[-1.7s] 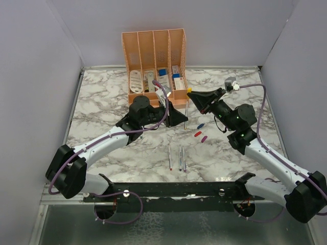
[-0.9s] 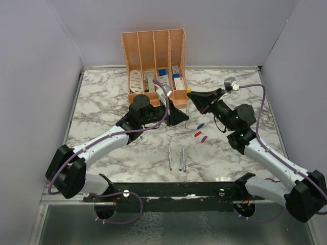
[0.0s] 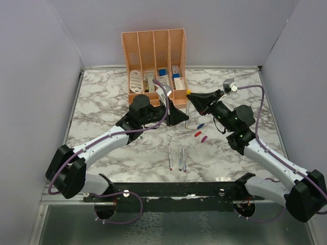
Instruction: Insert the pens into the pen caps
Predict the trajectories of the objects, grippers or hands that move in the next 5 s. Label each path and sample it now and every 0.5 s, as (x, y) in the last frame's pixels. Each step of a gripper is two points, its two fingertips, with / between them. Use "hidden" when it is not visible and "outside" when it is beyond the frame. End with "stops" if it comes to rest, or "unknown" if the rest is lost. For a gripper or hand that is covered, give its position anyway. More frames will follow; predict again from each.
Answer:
white pen with yellow end: (187, 113) (187, 110) (185, 110) (184, 111) (183, 111) (174, 118) (162, 126) (152, 126) (148, 127) (144, 126) (143, 126)
yellow pen cap: (189, 93) (187, 94) (184, 95) (184, 95) (183, 96) (174, 105) (162, 115) hidden hidden hidden hidden
robot's left gripper: (188, 116)/(189, 116) (188, 112)/(189, 112) (186, 111)/(187, 111) (184, 111)/(185, 112) (183, 111)/(184, 111) (180, 110)/(181, 110) (162, 128)/(163, 128) (152, 130)/(153, 130) (147, 129)/(148, 129) (145, 126)/(146, 126) (144, 124)/(145, 124)
robot's right gripper: (189, 94)/(190, 93) (187, 96)/(188, 95) (184, 97)/(185, 97) (183, 99)/(184, 98) (182, 99)/(183, 98) (178, 102)/(183, 100) (185, 95)/(191, 92) (186, 99)/(193, 97) (188, 103)/(194, 101) stops

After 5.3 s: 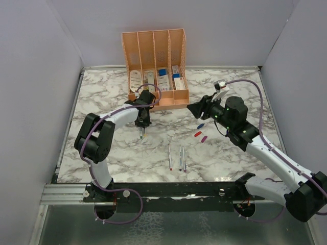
white pen with red end: (170, 157) (170, 157) (170, 157) (170, 157) (170, 157) (170, 157) (169, 157) (166, 155) (161, 151) (158, 148) (157, 147)
robot's left gripper: (144, 126)/(145, 126) (142, 125)/(147, 125) (147, 121)/(152, 121) (161, 145)/(168, 145) (167, 153)/(175, 154) (167, 157)/(174, 158) (165, 161)/(172, 162) (162, 159)/(168, 160) (151, 152)/(157, 153) (151, 150)/(157, 152) (153, 148)/(158, 150)
robot's right gripper: (188, 105)/(193, 104) (187, 106)/(193, 104) (189, 105)/(195, 104) (193, 107)/(199, 106) (195, 111)/(201, 111) stops

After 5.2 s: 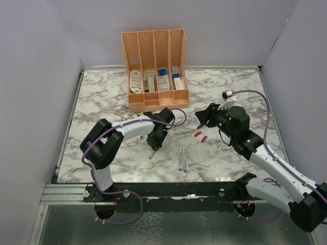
white pen with red end: (157, 147) (158, 148) (158, 148) (161, 144) (161, 129) (162, 127) stops
robot's left gripper: (156, 150)/(157, 151) (156, 151)/(158, 152) (157, 151)/(158, 152) (160, 146)/(161, 146) (160, 130)/(162, 130) (161, 127)/(163, 127) stops
robot's right gripper: (196, 112)/(202, 112) (196, 112)/(203, 112) (201, 115)/(208, 116) (201, 125)/(206, 126) (196, 129)/(201, 130) (196, 131)/(201, 132) (196, 134)/(201, 136) (196, 134)/(201, 136) (194, 132)/(200, 134) (195, 130)/(199, 132) (197, 131)/(200, 132)

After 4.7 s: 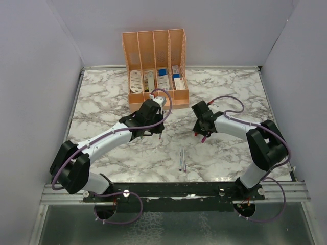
white pen with red end: (162, 126) (161, 126) (161, 126) (161, 127) (170, 125) (180, 123) (183, 121) stops
red pen cap: (197, 133) (197, 133) (197, 130) (197, 128) (191, 111) (188, 98) (187, 98) (186, 98) (186, 98) (186, 99) (185, 101)
robot's left gripper: (162, 127)/(163, 128) (161, 127)/(162, 127) (161, 127)/(162, 127) (161, 128)/(162, 128) (171, 125)/(172, 125) (182, 124)/(183, 125) (184, 122)/(185, 122) stops
robot's right gripper: (196, 130)/(199, 132) (197, 131)/(200, 133) (197, 133)/(199, 133) (198, 132)/(200, 132) (190, 107)/(191, 107) (187, 96)/(189, 96) (186, 98)/(187, 98) (185, 97)/(187, 97) (185, 98)/(187, 98) stops

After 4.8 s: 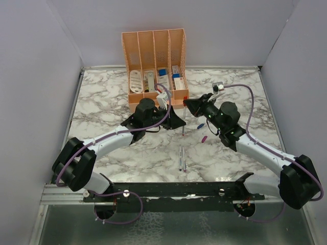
white pen with red end: (184, 121) (184, 121) (184, 121) (182, 121) (181, 121) (178, 121) (175, 121) (169, 104) (167, 100) (155, 115) (153, 123)
red pen cap: (185, 101) (185, 102) (184, 105) (182, 107) (180, 108) (177, 108) (174, 107) (167, 91) (165, 87) (154, 103) hidden
robot's left gripper: (185, 122)/(186, 123) (185, 122)/(186, 123) (184, 121)/(185, 122) (183, 121)/(184, 121) (181, 121)/(182, 121) (177, 120)/(178, 120) (174, 119)/(175, 119) (169, 105)/(170, 105) (167, 100)/(168, 100) (155, 115)/(156, 115) (151, 125)/(152, 125)
robot's right gripper: (184, 100)/(186, 100) (184, 102)/(186, 101) (183, 107)/(185, 107) (182, 108)/(184, 107) (179, 109)/(180, 109) (176, 110)/(178, 109) (174, 110)/(175, 109) (173, 123)/(173, 123) (175, 129)/(176, 128) (183, 125)/(184, 125) (185, 124)/(187, 123)

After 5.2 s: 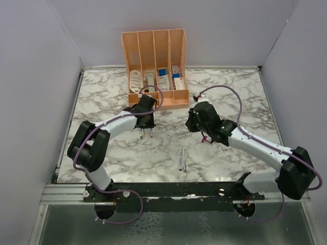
white pen with blue end: (180, 158) (180, 158) (180, 158) (180, 158) (180, 158) (180, 158) (180, 158) (180, 158) (180, 158) (179, 158) (169, 153)
robot's left gripper: (151, 126)/(152, 126) (147, 126)/(150, 126) (146, 125)/(151, 124) (159, 125)/(164, 125) (171, 144)/(176, 145) (176, 154)/(181, 155) (177, 158)/(181, 160) (178, 158)/(182, 160) (177, 159)/(181, 161) (174, 159)/(178, 160) (162, 154)/(166, 155)
robot's right gripper: (186, 123)/(187, 123) (187, 123)/(188, 123) (187, 123)/(188, 123) (189, 123)/(194, 122) (200, 119)/(214, 121) (207, 118)/(220, 122) stops

